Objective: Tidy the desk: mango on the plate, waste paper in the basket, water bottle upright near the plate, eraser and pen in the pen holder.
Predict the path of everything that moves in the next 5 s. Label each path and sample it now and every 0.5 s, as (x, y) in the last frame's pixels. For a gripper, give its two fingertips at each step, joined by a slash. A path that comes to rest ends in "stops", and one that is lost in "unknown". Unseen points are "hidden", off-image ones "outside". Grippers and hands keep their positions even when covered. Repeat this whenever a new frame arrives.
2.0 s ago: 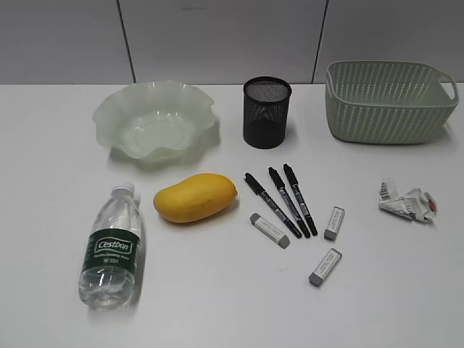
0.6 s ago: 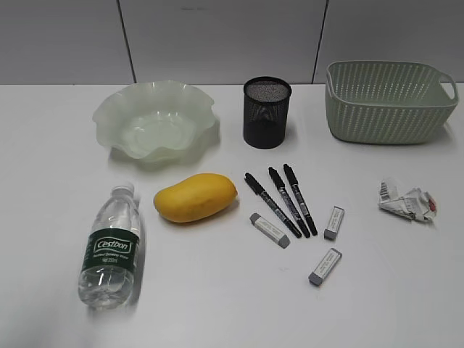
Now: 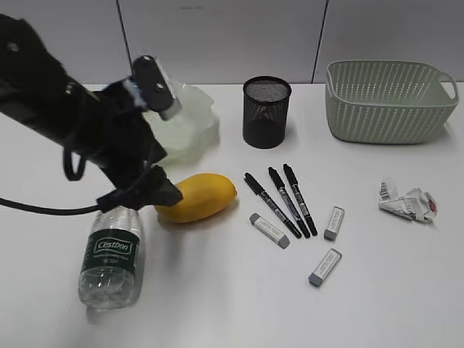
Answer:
yellow mango: (195, 197) (195, 197) (192, 170) (178, 109) (167, 118) (163, 127) stops
robot's left gripper: (160, 161)/(174, 198) (182, 180)/(192, 217) (184, 121)/(206, 149) (158, 88)/(184, 103) (148, 97)/(177, 108) (124, 43)/(144, 49) outside outside stops
robot's right gripper: outside outside outside outside outside outside outside outside outside outside (430, 175)/(462, 170)

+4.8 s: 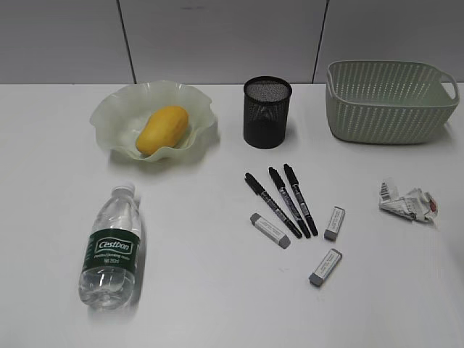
crumpled waste paper: (407, 202) (412, 194) (414, 189) hidden hidden hidden hidden hidden hidden hidden hidden
water bottle with green label: (112, 248) (112, 248) (112, 248) (112, 248) (112, 248) (112, 248) (112, 248) (112, 248) (112, 242) (111, 198) (112, 157)
robot's left gripper: outside outside outside outside outside outside outside (50, 206)/(93, 207) (112, 219)/(148, 220) (101, 152)/(127, 155) (98, 126)/(123, 134)
robot's right gripper: outside (406, 195)/(434, 192) (431, 83)/(432, 83) (401, 57)/(439, 52) outside outside stops

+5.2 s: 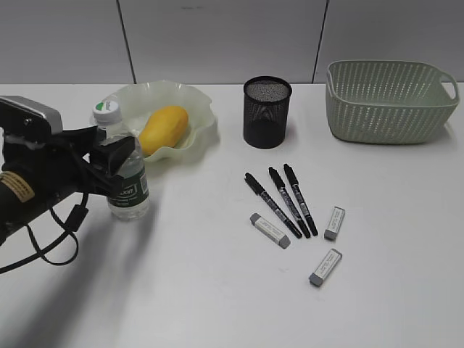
black marker pen: (300, 199) (300, 199) (300, 199) (300, 199) (300, 199) (300, 199) (303, 200) (301, 153) (283, 80) (269, 92) (258, 103)
grey and white eraser: (334, 223) (334, 223) (334, 223) (334, 223) (334, 223) (334, 223) (336, 223) (340, 223) stops
robot's left gripper: (107, 136)/(131, 144) (70, 81)/(111, 95) outside outside stops
robot's right gripper: outside outside outside outside (441, 182)/outside (296, 178)/(319, 173) (290, 185)/(308, 179) (294, 179)/(300, 178) outside (267, 66)/(278, 64) (300, 58)/(335, 50)

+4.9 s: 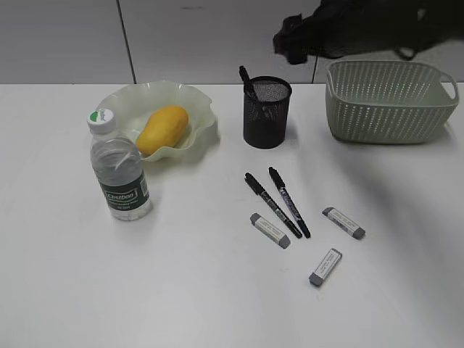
black marker pen: (273, 204) (273, 204) (273, 204) (273, 204) (273, 204) (273, 204) (272, 205) (270, 205) (281, 146) (295, 62) (287, 63)
grey and white eraser: (270, 231) (270, 231) (270, 231) (270, 231) (270, 231) (270, 231) (267, 231) (256, 231) (249, 231) stops
robot's left gripper: outside outside outside (33, 42)/(44, 47) (260, 189)/(290, 204) (248, 185)/(274, 180) (246, 183)/(267, 180) (258, 184)/(267, 182) (262, 148)/(269, 147) outside/(315, 0) (291, 12)/(296, 14)
robot's right gripper: (281, 45)/(316, 37) outside outside stops

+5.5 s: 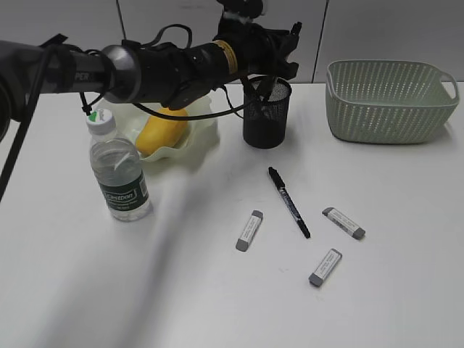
black marker pen: (279, 64) (268, 91) (261, 107) stops
black marker pen: (289, 202) (289, 202) (289, 202) (289, 202) (289, 202) (289, 202) (289, 202) (274, 134) (256, 60) (267, 65) (271, 95)
robot's left gripper: (288, 38)/(293, 40) (272, 28)/(293, 37) (165, 11)/(182, 16) outside outside stops
robot's right gripper: outside outside outside outside outside outside (299, 159)/(325, 151) (267, 188)/(286, 180) (248, 85)/(256, 82) (279, 25)/(287, 24) (277, 46)/(309, 40)

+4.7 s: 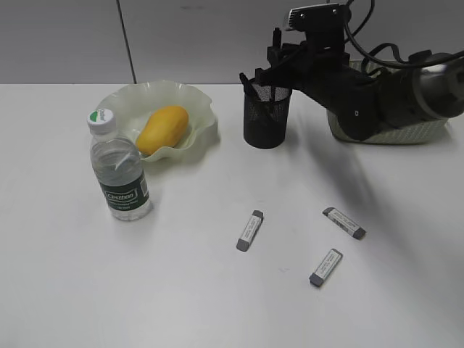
black marker pen: (274, 73) (270, 101) stops
grey and white eraser: (249, 231) (249, 231) (249, 231) (249, 231) (249, 231) (249, 231) hidden (272, 42) hidden hidden hidden
robot's left gripper: outside outside outside outside (218, 154)/(246, 169) (238, 220)/(262, 236) (264, 195)/(272, 199) (271, 9)/(280, 10) (261, 55)/(283, 59) (206, 32)/(225, 37) outside
robot's right gripper: (272, 53)/(286, 51) (332, 74)/(362, 63) outside stops

